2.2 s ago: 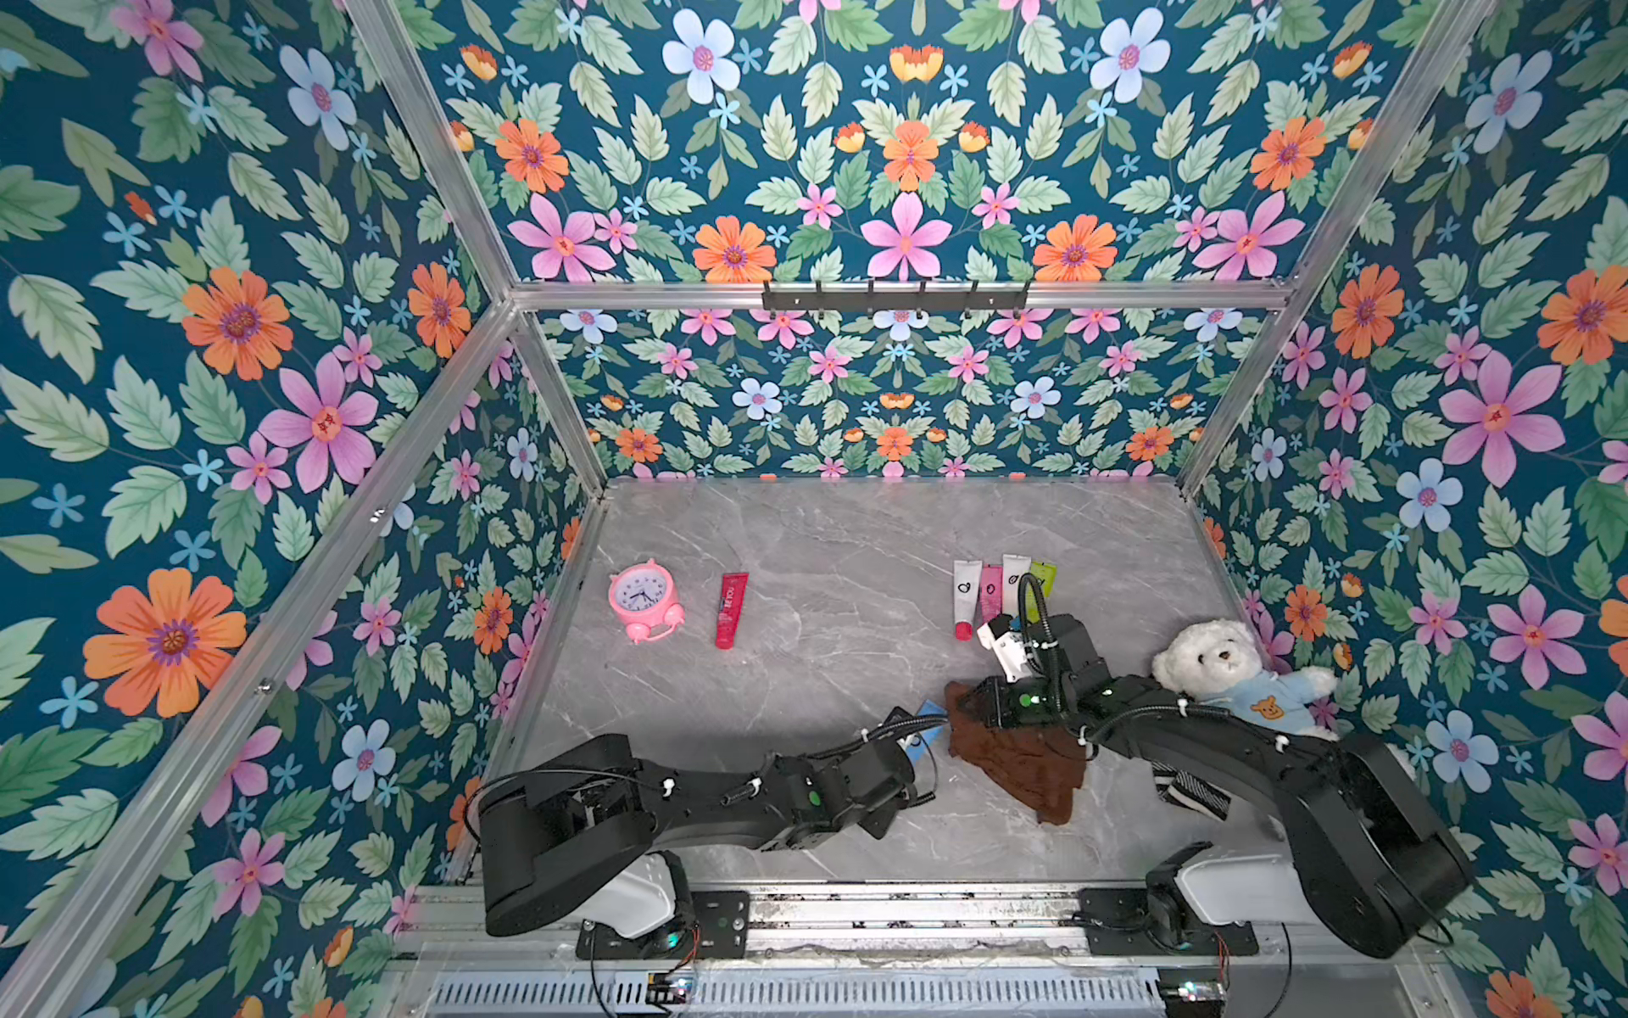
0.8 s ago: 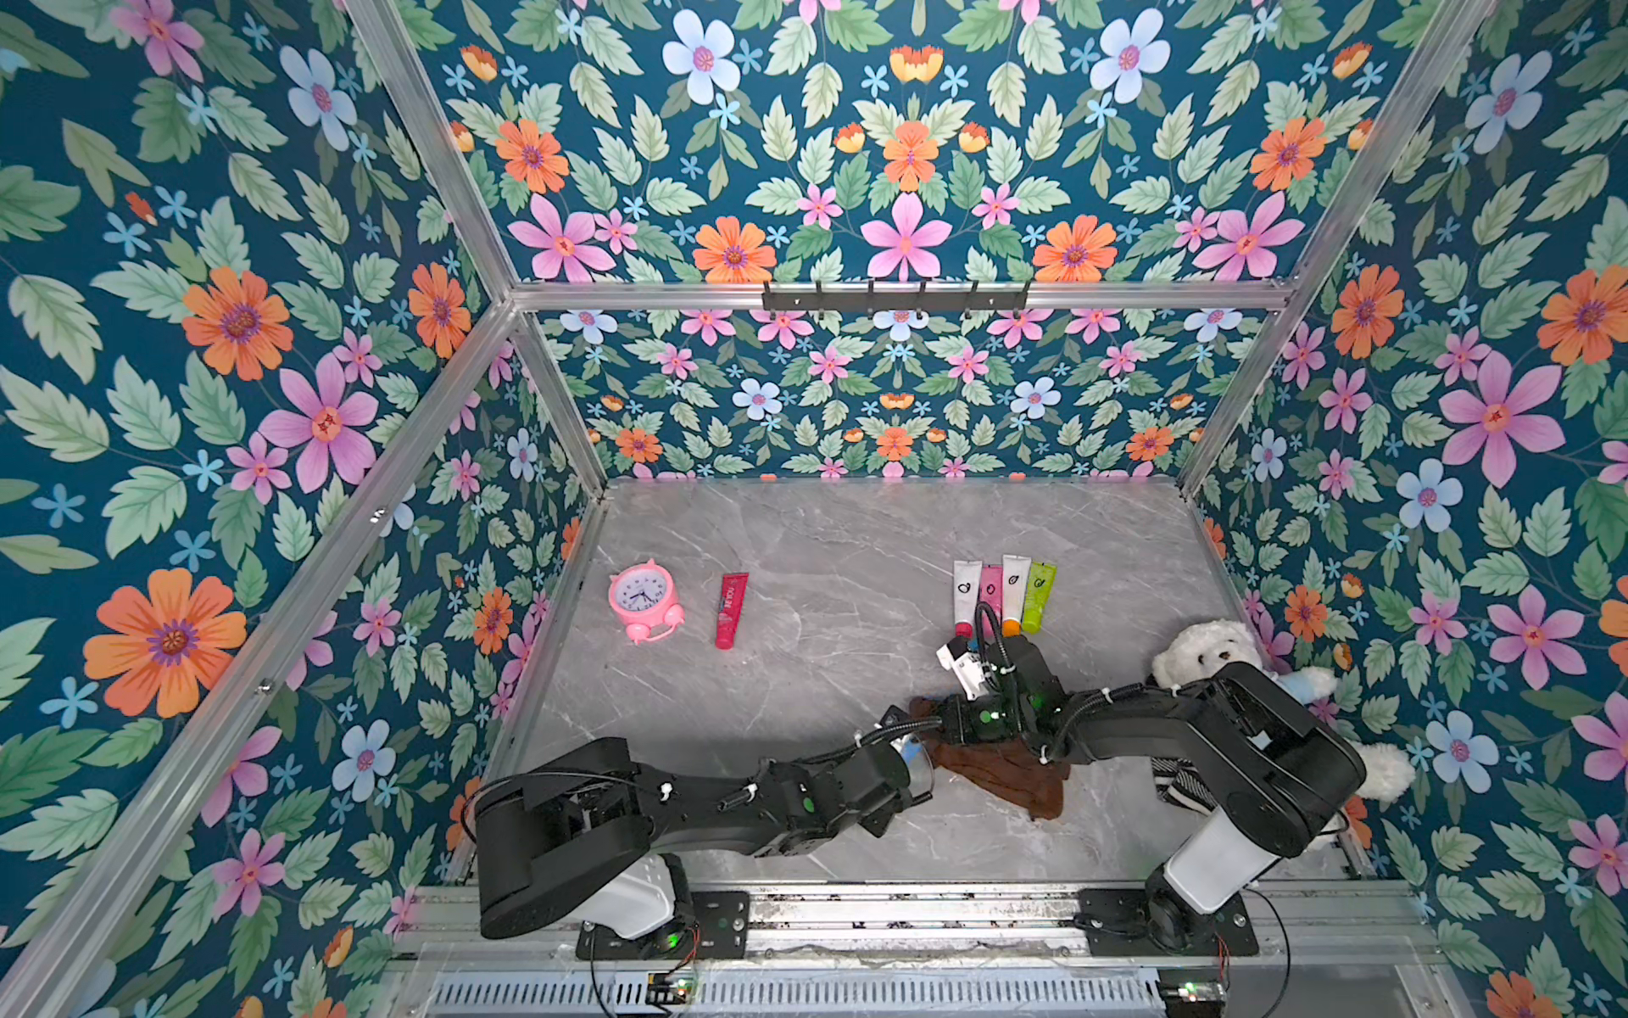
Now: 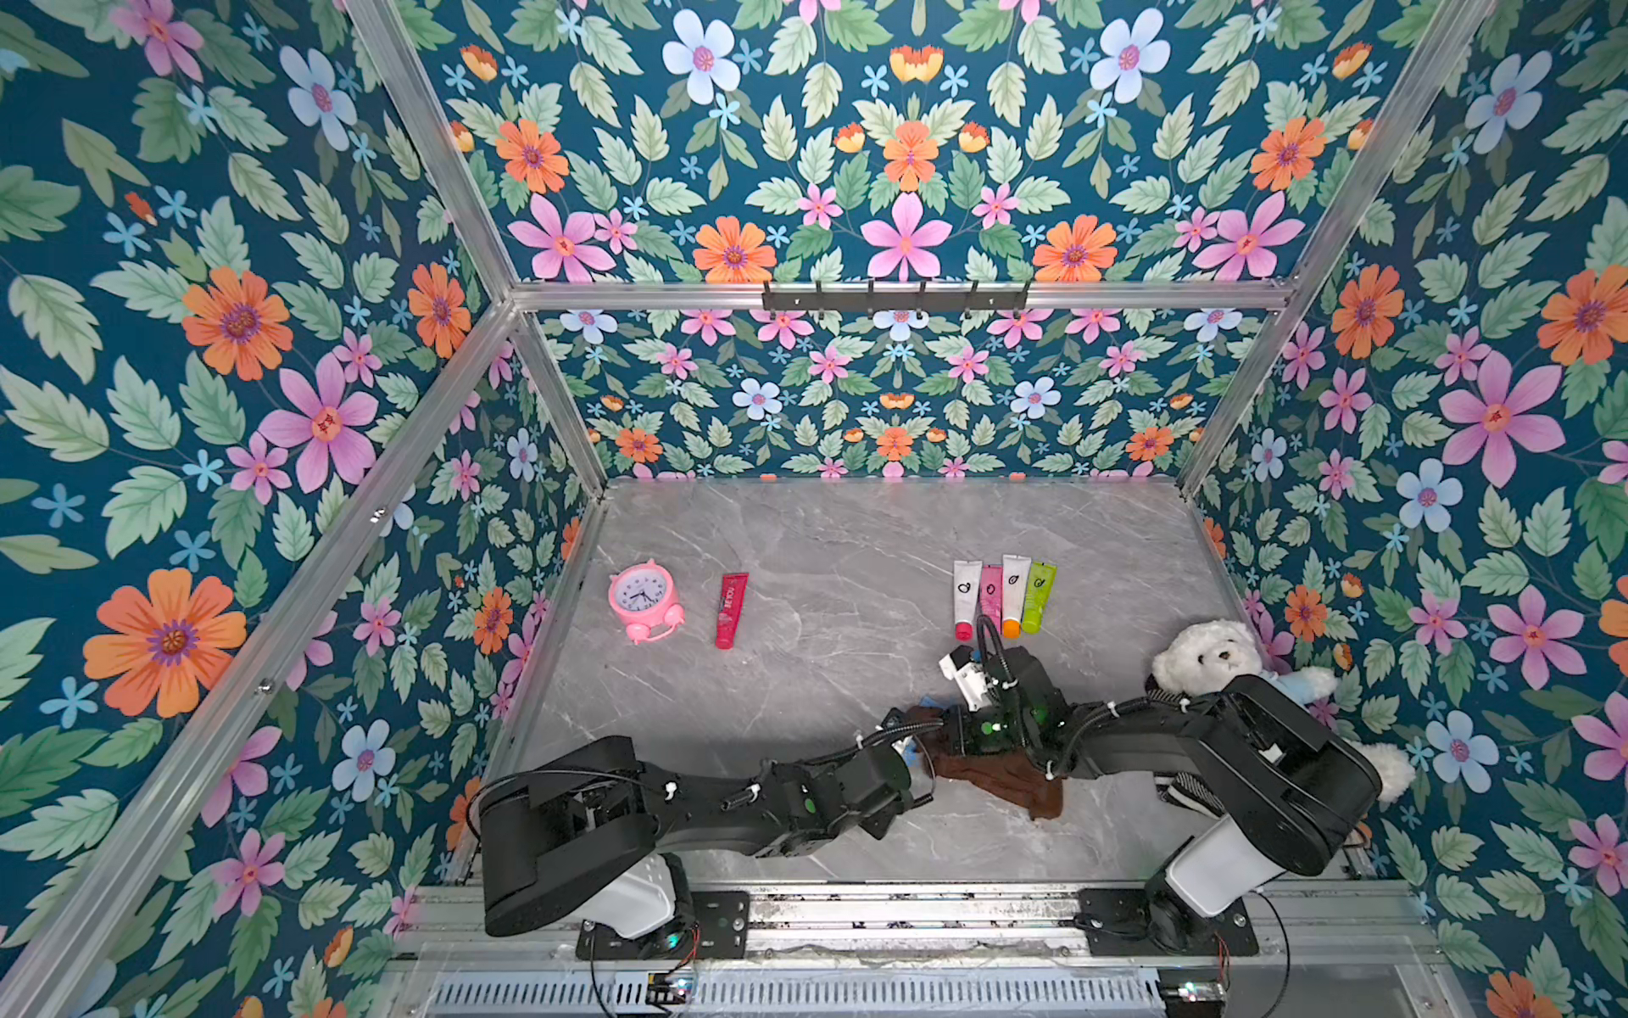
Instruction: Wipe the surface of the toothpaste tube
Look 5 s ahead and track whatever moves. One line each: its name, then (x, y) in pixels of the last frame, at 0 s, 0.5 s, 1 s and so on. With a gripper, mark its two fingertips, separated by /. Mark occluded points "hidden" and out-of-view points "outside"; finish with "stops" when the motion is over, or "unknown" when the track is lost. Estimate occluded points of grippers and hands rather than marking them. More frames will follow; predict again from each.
blue toothpaste tube: (906, 753) (908, 753) (909, 745) (911, 751) hidden (893, 725) stops
robot's left gripper: (882, 775)/(896, 786) (884, 775)/(898, 786) (887, 775)/(901, 786) (890, 779)/(903, 789) (891, 778)/(904, 789) (861, 758)/(876, 765) (868, 737)/(902, 751) (847, 703)/(872, 703) (865, 718)/(883, 719) (870, 726)/(880, 726) (888, 722)/(889, 722)
robot's right gripper: (924, 734)/(925, 734) (929, 729)/(930, 729) (926, 737)/(927, 737) (934, 742)/(935, 742) (944, 746)/(945, 746) (978, 735)/(979, 735) (989, 750)/(989, 750) stops

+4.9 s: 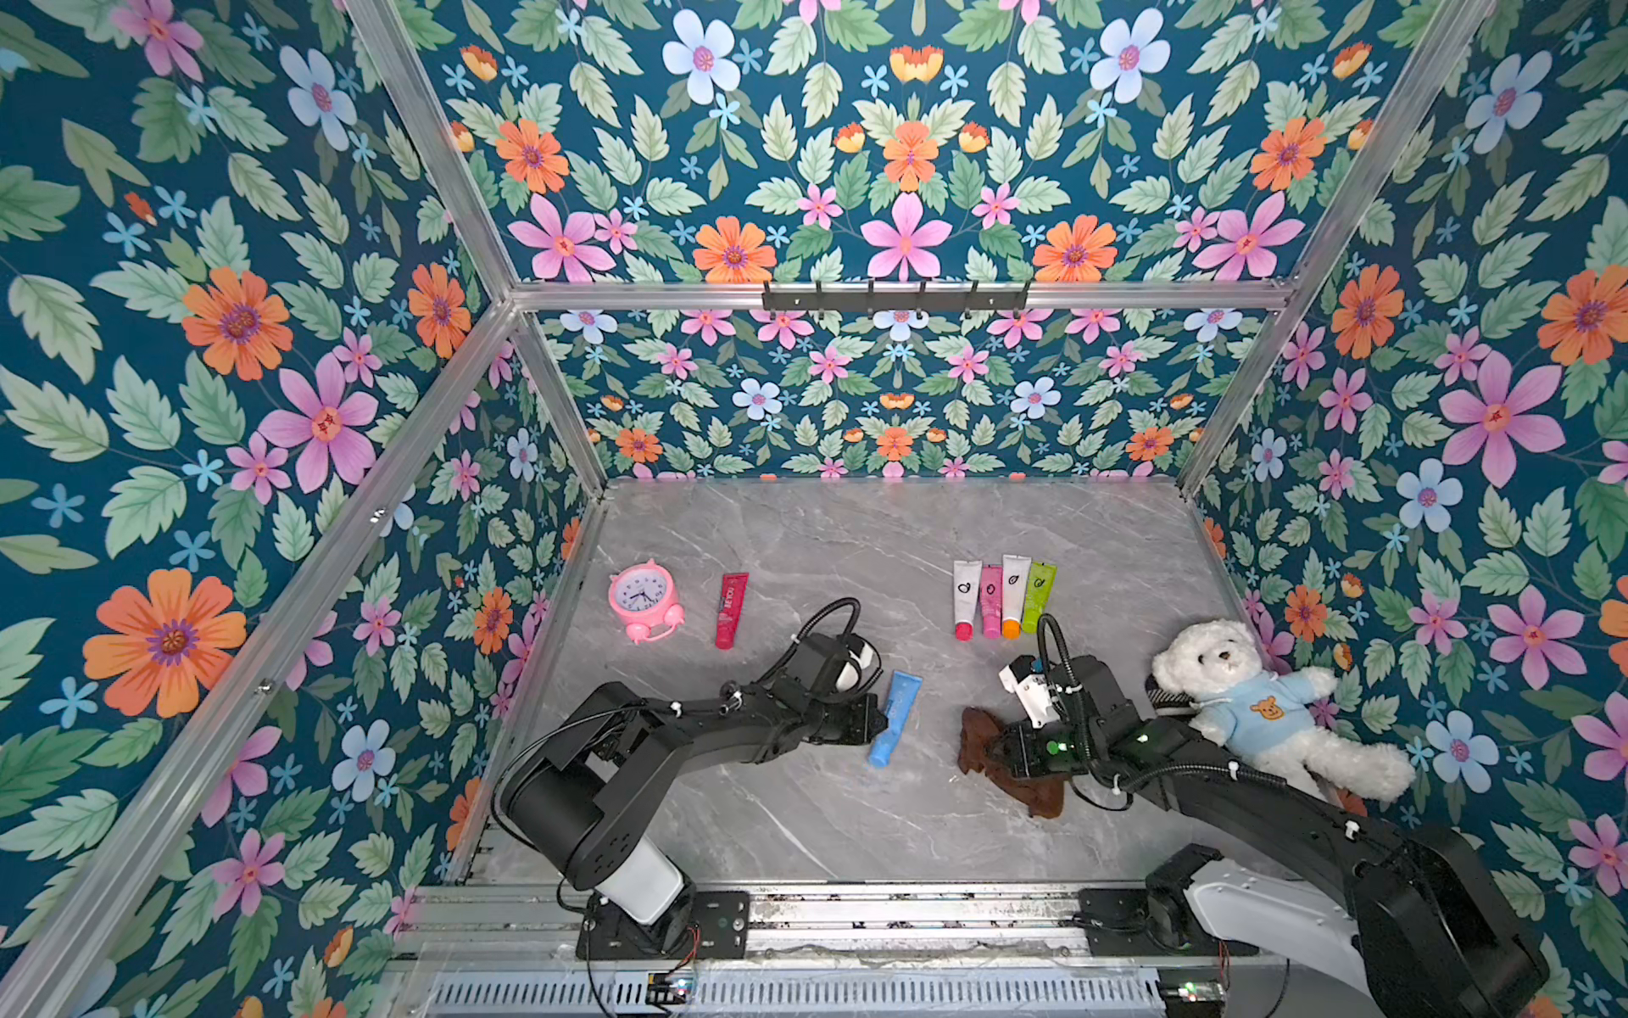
blue toothpaste tube: (893, 718) (865, 702) hidden (822, 690) (827, 695) (829, 697) (829, 697) (838, 702) (895, 738) stops
robot's left gripper: (884, 724)/(886, 724) (865, 708)/(865, 708) (795, 690)/(795, 690) (819, 700)/(819, 701) (838, 712)/(848, 719) (791, 707)/(839, 718) (792, 736)/(830, 741) (818, 733)/(829, 735) (869, 768)/(883, 777) stops
robot's right gripper: (986, 751)/(987, 751) (985, 751)/(986, 751) (985, 752)/(985, 752) (984, 754)/(985, 754) (983, 755)/(984, 754) (983, 755)/(984, 755) (982, 754)/(983, 754) (982, 749)/(983, 749) (948, 719)/(948, 719) (928, 717)/(929, 717) (933, 744)/(934, 743)

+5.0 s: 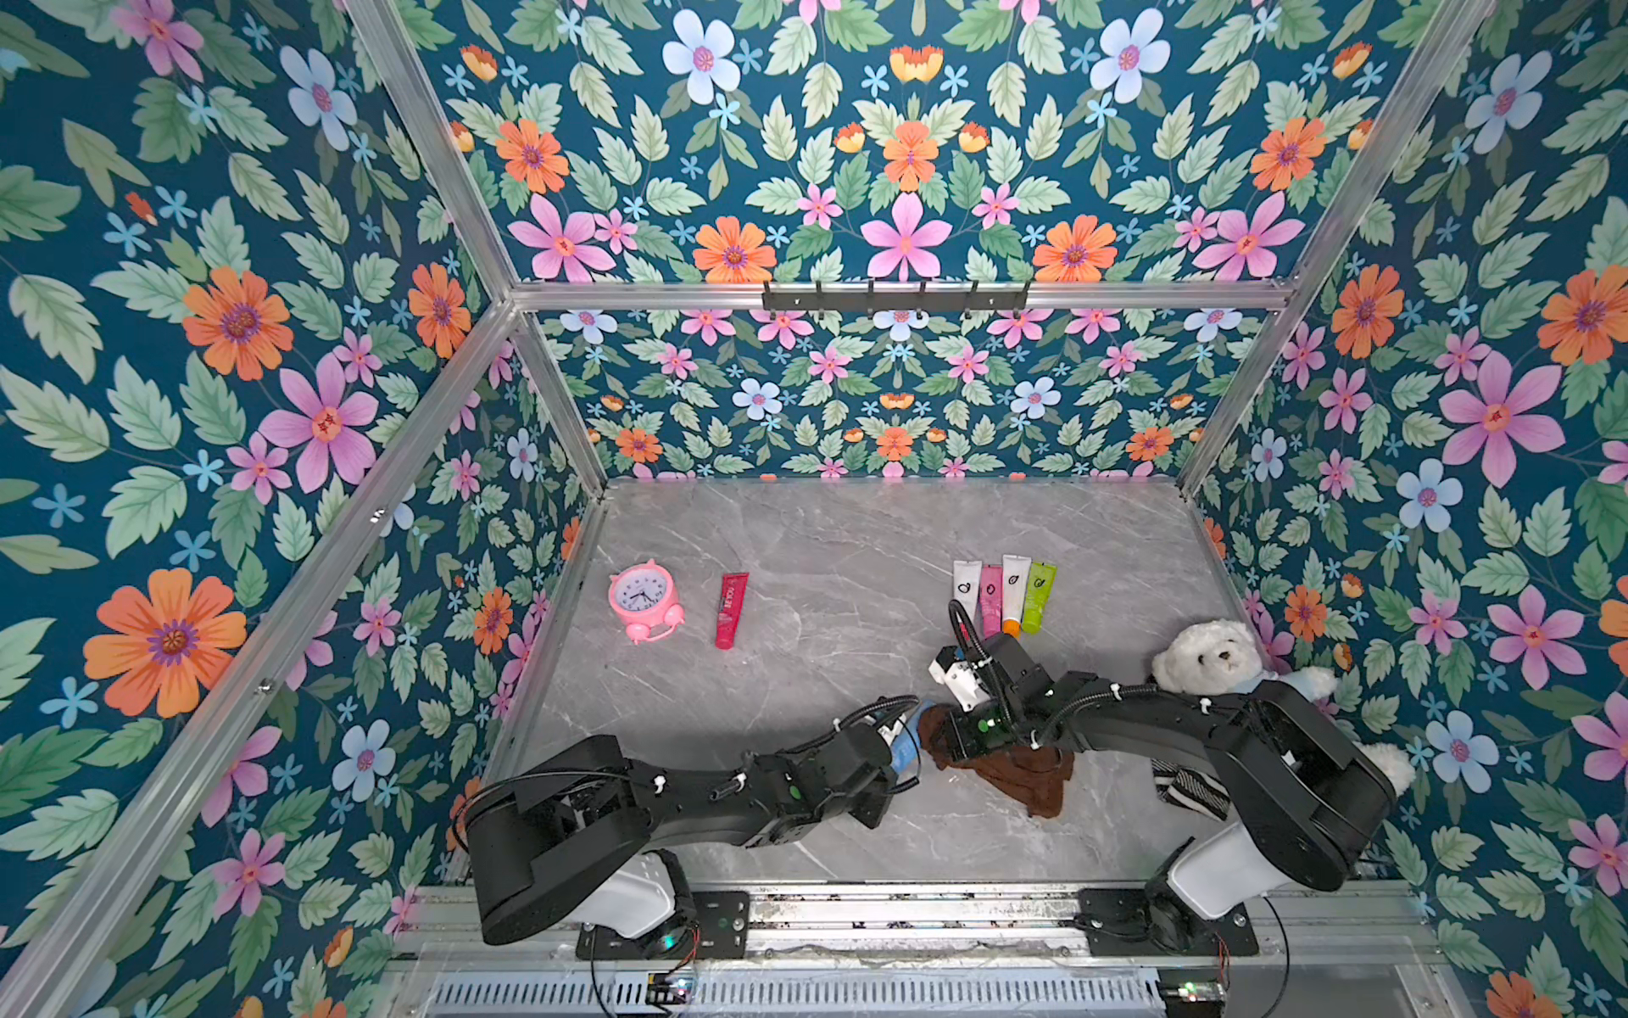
robot's right gripper: (933, 744)/(934, 743) (941, 716)/(942, 716) (931, 723)/(932, 723) (922, 781)/(923, 781) (941, 700)/(942, 700) (924, 729)/(925, 729) stops

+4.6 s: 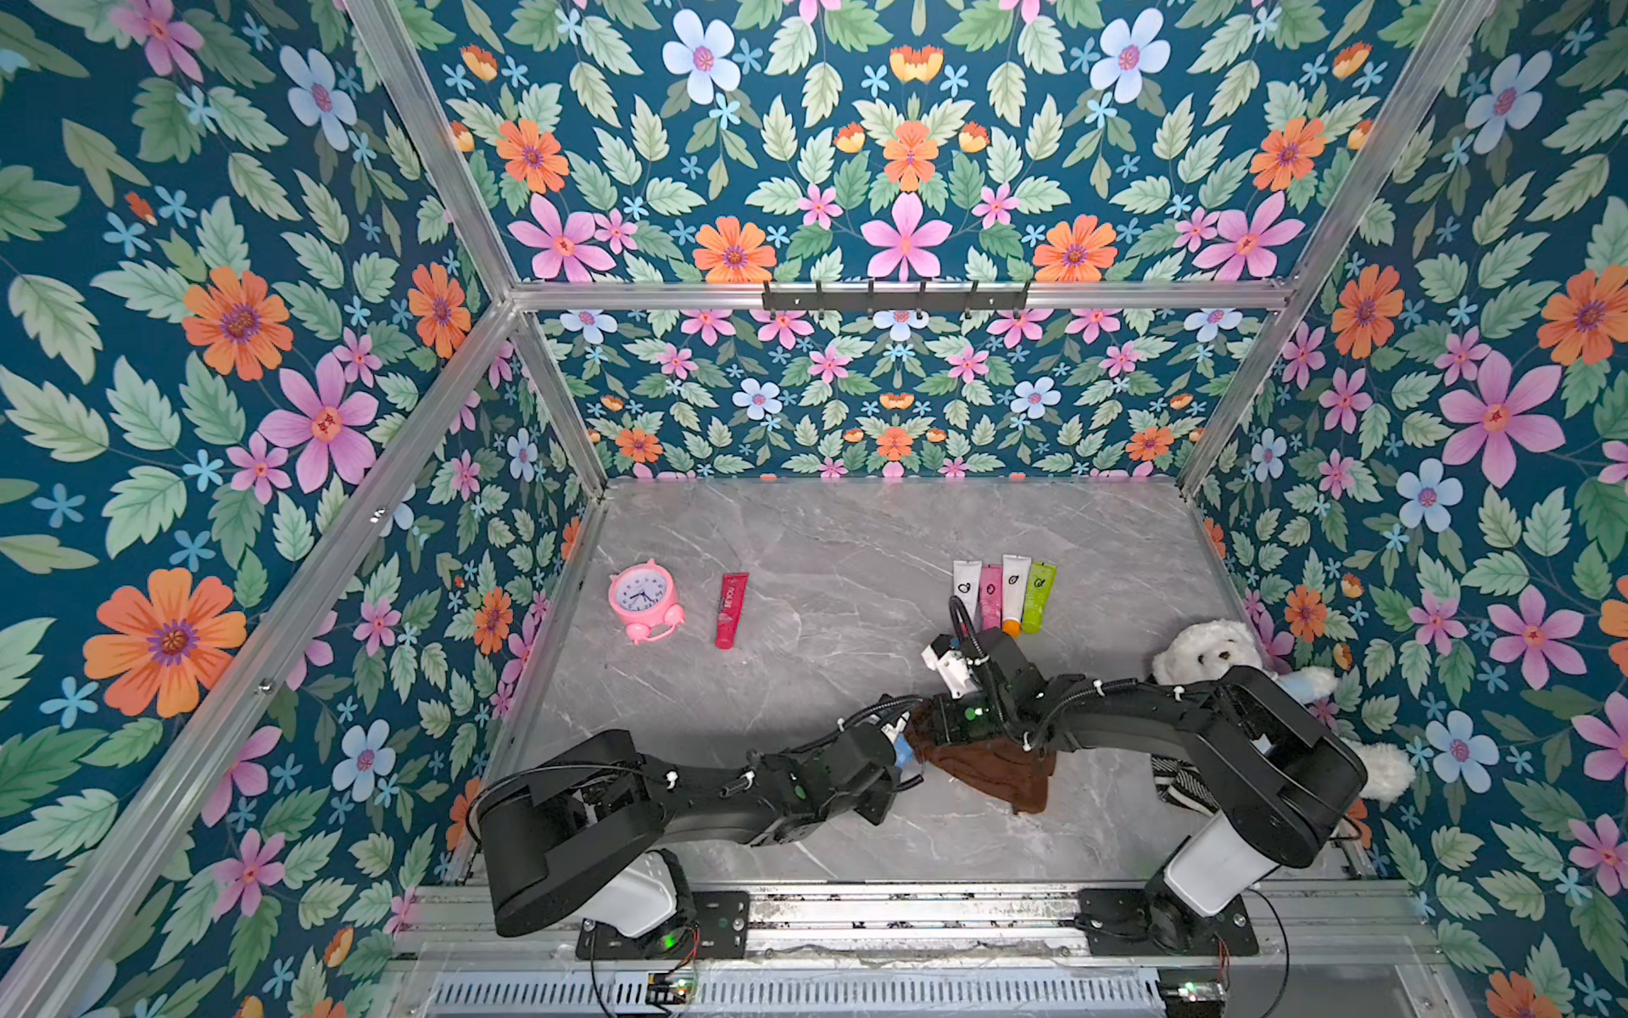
blue toothpaste tube: (895, 751) (898, 742) (827, 659) (794, 629) (776, 618) (758, 606) (758, 606) hidden hidden (750, 618) (750, 618)
robot's left gripper: (883, 766)/(897, 776) (879, 768)/(893, 778) (817, 695)/(834, 697) (756, 632)/(771, 631) (745, 638)/(760, 637) (746, 637)/(761, 636) (737, 639)/(759, 638) (748, 612)/(781, 611) (892, 591)/(937, 599) (937, 613)/(981, 622) (941, 620)/(974, 628)
robot's right gripper: (914, 728)/(914, 728) (940, 713)/(941, 713) (978, 750)/(979, 750) (978, 763)/(978, 762) (978, 764)/(978, 763) (977, 765)/(977, 765) (975, 765)/(976, 765) (975, 764)/(976, 764) (1003, 775)/(1003, 775) stops

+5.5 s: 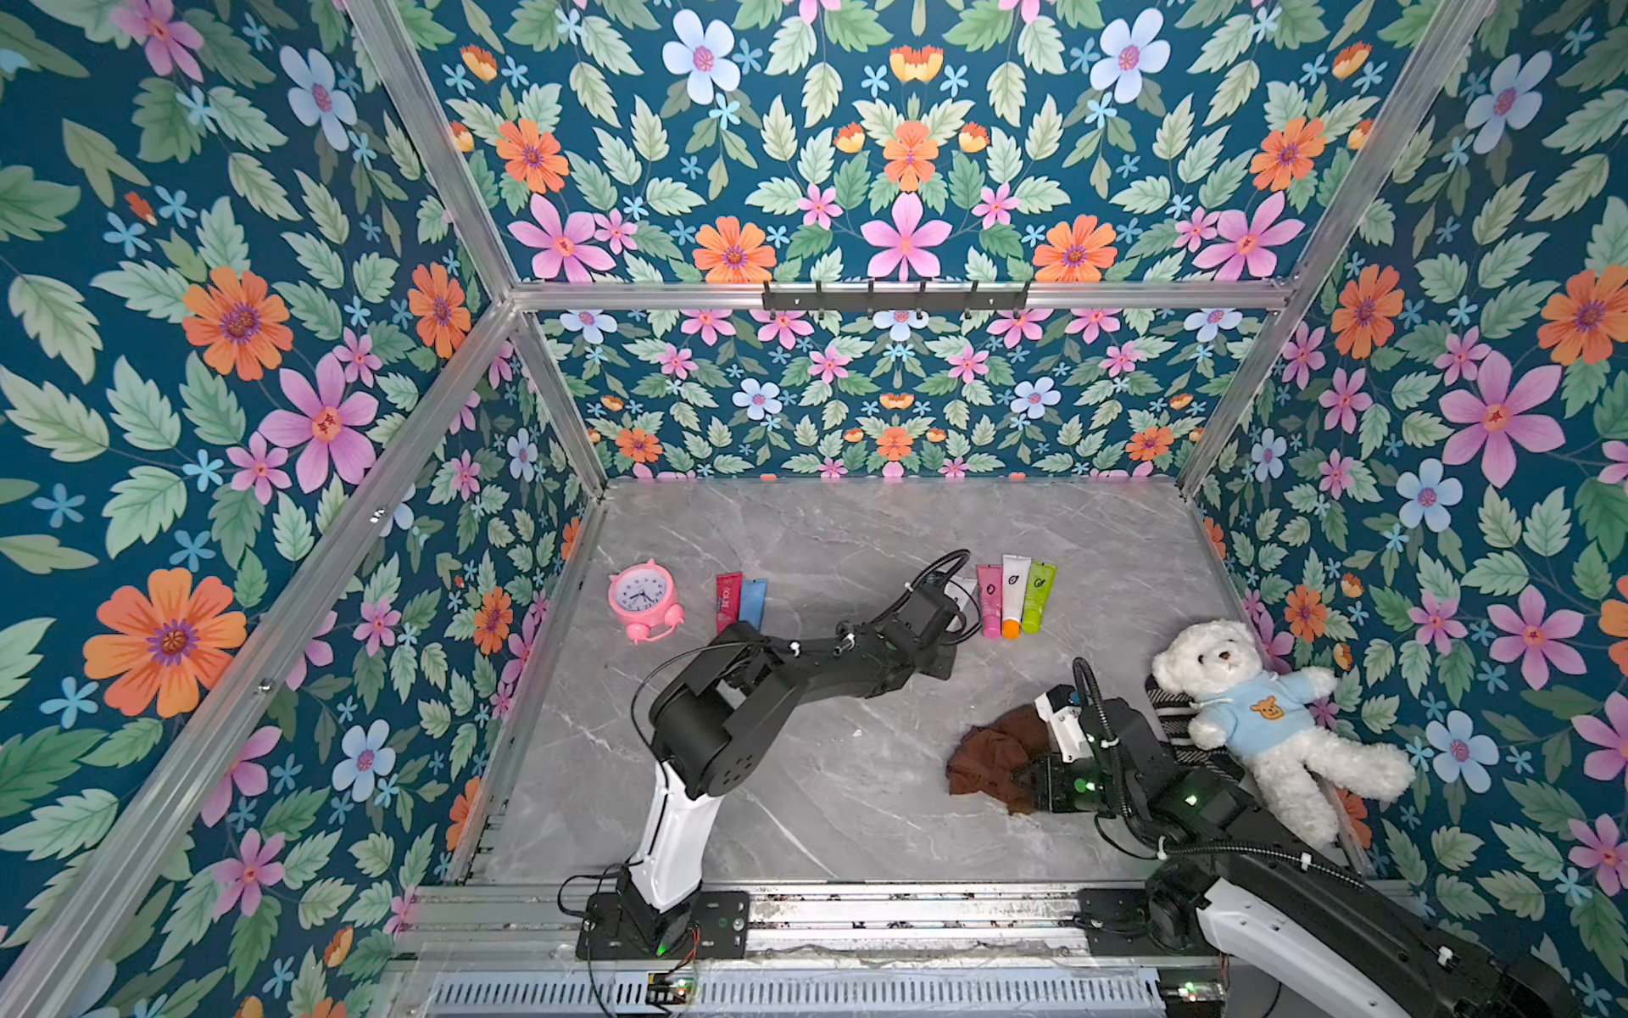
white toothpaste tube with pink cap: (954, 611) (917, 677) (887, 731) (883, 736) (883, 736) (883, 738) (893, 746) stops
brown cloth: (1005, 758) (994, 747) (983, 739) (974, 746) (977, 741) (972, 748) (982, 738) (977, 753) (984, 757) (991, 753) (1005, 745)
robot's left gripper: (935, 641)/(944, 643) (881, 728)/(892, 735) (866, 759)/(878, 768) (863, 761)/(875, 770) (864, 759)/(875, 768) (865, 759)/(877, 769) (876, 761)/(887, 771) stops
robot's right gripper: (1012, 777)/(1013, 777) (991, 703)/(991, 703) (925, 702)/(926, 702) (905, 721)/(905, 721) (909, 712)/(909, 712) (904, 725)/(905, 725) (921, 695)/(922, 695) (907, 731)/(908, 731) (941, 722)/(942, 722) (920, 768)/(921, 768) (959, 706)/(960, 706)

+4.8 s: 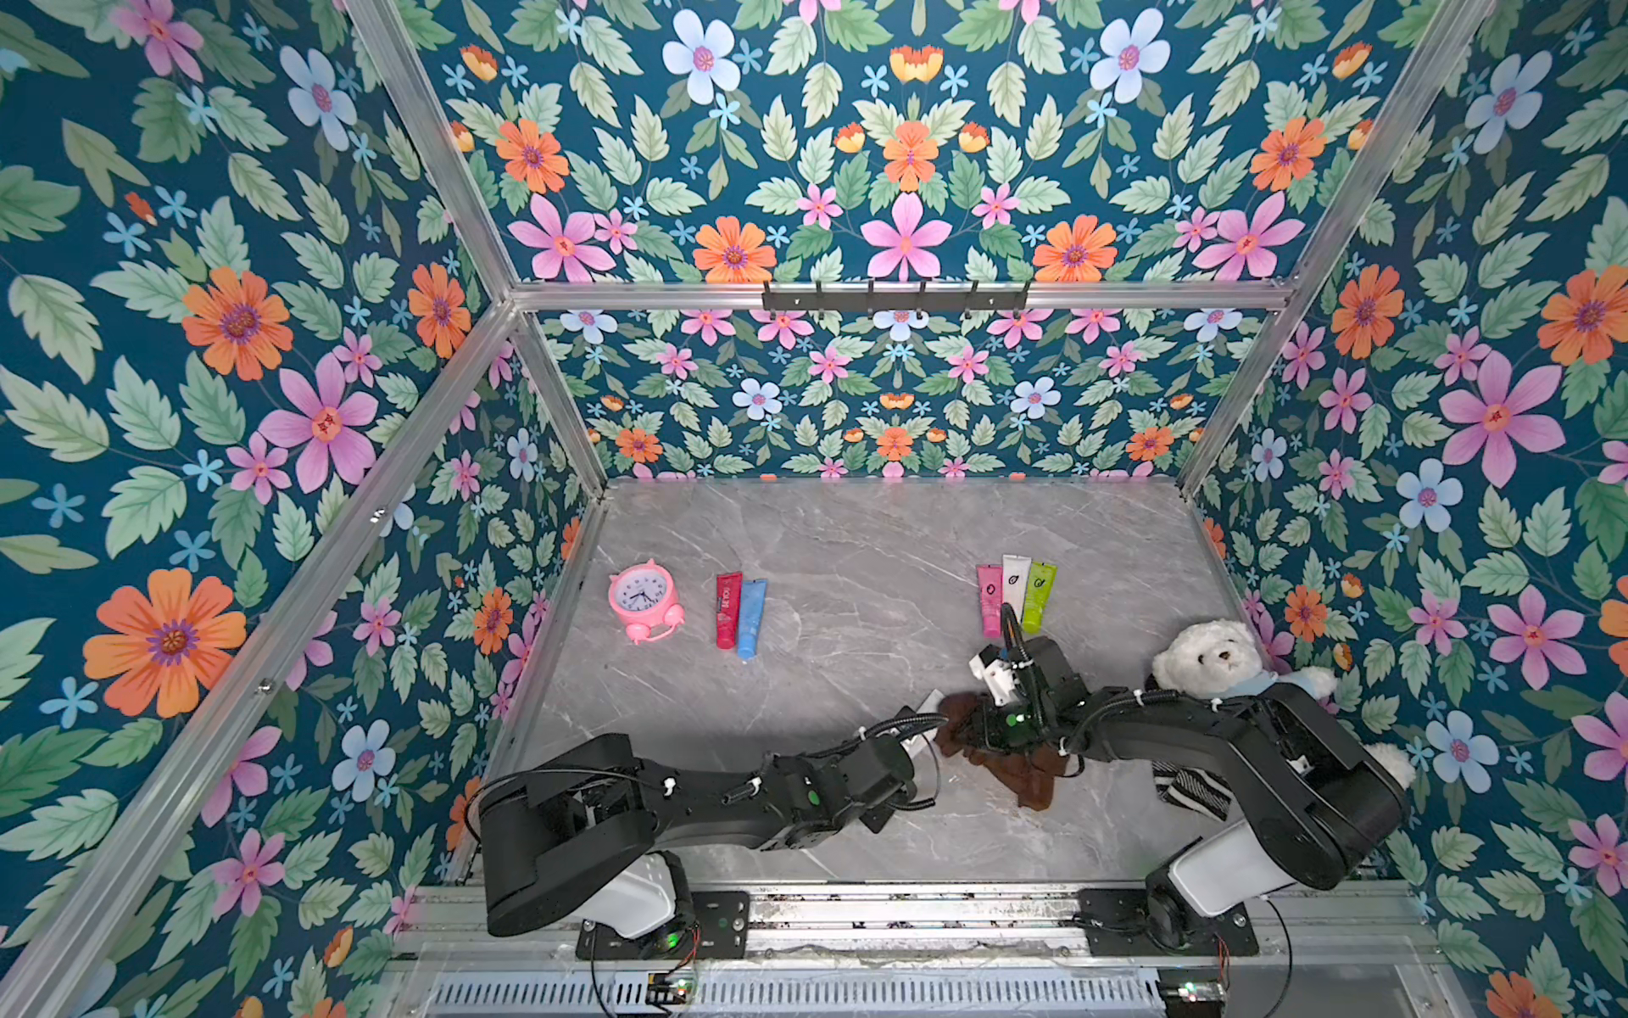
white toothpaste tube with pink cap: (903, 751) (906, 748) (903, 751) (897, 730) (893, 713) (895, 717) (897, 718) (904, 714) (864, 708) (833, 702) (840, 700)
robot's left gripper: (883, 764)/(894, 775) (884, 764)/(895, 775) (885, 764)/(896, 774) (864, 751)/(877, 759) (888, 739)/(919, 751) (859, 705)/(887, 706) (876, 720)/(900, 717) (896, 719)/(900, 719) (853, 684)/(854, 684) (825, 702)/(826, 703) (849, 710)/(866, 723)
robot's right gripper: (953, 736)/(954, 736) (950, 709)/(950, 710) (920, 730)/(921, 730) (978, 715)/(979, 715) (998, 739)/(999, 739) stops

